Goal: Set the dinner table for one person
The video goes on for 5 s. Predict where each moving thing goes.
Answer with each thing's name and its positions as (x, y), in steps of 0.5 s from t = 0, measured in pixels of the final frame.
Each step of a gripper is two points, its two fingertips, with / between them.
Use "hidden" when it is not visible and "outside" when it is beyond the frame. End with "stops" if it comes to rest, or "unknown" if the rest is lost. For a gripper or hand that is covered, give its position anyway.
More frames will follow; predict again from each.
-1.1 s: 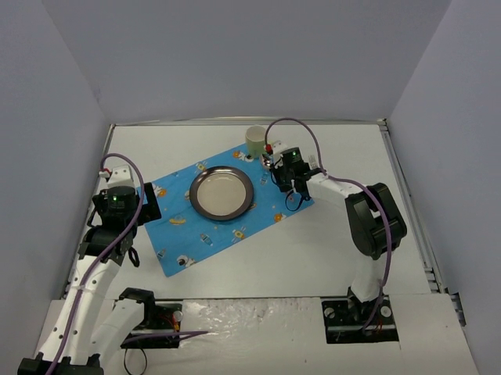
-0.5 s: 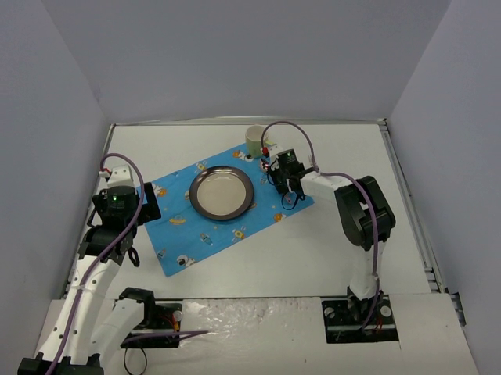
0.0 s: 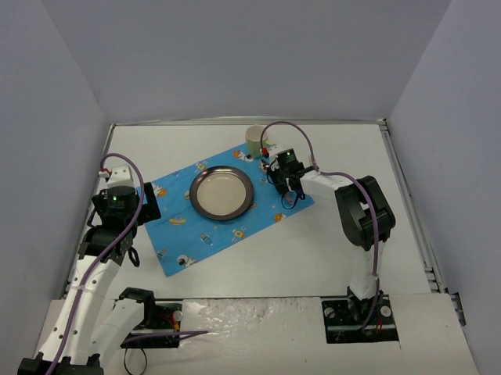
fork with pink handle: (323, 179) (323, 179) (323, 179) (323, 179) (322, 176) (297, 171) (218, 184) (192, 216) (180, 226) stops
robot's left gripper: (120, 212)/(150, 205) (120, 212)/(150, 205) (119, 212)/(150, 205) (118, 212)/(148, 204) (112, 209)/(144, 202) (105, 210)/(138, 202) (98, 213)/(131, 203) (90, 218)/(122, 205) stops
robot's right gripper: (280, 187)/(282, 186) (280, 186)/(292, 180) (321, 173)/(337, 170) (322, 186)/(333, 184) (327, 184)/(328, 184) (306, 166)/(307, 166) (217, 201)/(218, 200) (193, 222)/(194, 222) (185, 229)/(186, 228) stops

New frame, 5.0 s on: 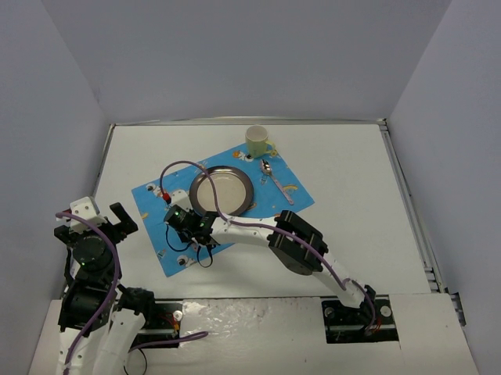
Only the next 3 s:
robot's left gripper: (88, 220)/(121, 206) (88, 220)/(121, 206) (88, 220)/(121, 206) (98, 221)/(131, 211) (97, 226)/(130, 216) (95, 229)/(128, 218) (93, 230)/(125, 218)
robot's right gripper: (186, 230)/(187, 230) (182, 233)/(190, 229) (179, 222)/(202, 209) (271, 166)/(299, 163) (358, 168)/(390, 180) (377, 180)/(409, 196) (375, 181)/(407, 196)

